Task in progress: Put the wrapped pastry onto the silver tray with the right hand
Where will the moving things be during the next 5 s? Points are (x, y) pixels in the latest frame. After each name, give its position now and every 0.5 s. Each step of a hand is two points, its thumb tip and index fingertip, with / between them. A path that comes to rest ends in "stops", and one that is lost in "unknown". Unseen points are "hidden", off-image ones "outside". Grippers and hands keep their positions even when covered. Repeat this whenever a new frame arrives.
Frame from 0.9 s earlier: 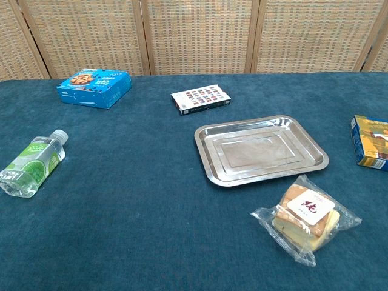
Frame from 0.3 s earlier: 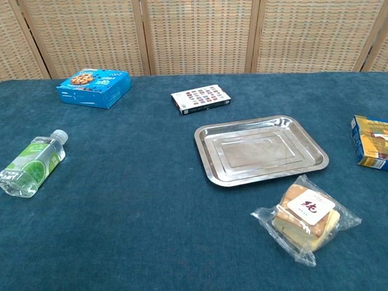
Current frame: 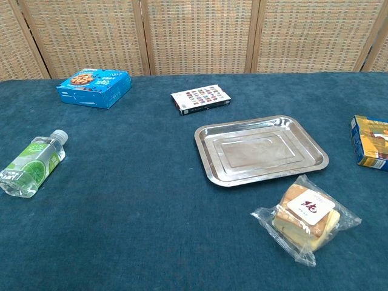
wrapped pastry: (306, 218) (306, 218) (306, 218) (306, 218) (306, 218) (306, 218) (306, 218) (306, 218) (305, 218) (327, 227) (333, 215)
right robot hand: outside outside outside (387, 233)/(355, 178) (387, 222)/(322, 170) (376, 242)/(296, 191) (357, 252)/(272, 203) (329, 249)/(252, 204) (323, 252)/(250, 209) (324, 250)/(284, 231) (329, 238)/(291, 222)

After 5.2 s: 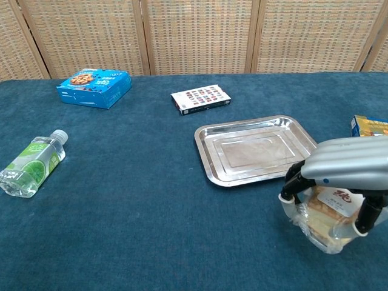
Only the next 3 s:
wrapped pastry: (335, 210) (308, 178) (288, 150) (276, 137) (268, 144) (264, 152) (264, 152)
right robot hand: (330, 233)/(293, 218) (300, 196)/(265, 184) (278, 161)/(248, 150) (263, 143)/(239, 133) (260, 139)/(226, 119) (282, 118)/(235, 86) outside

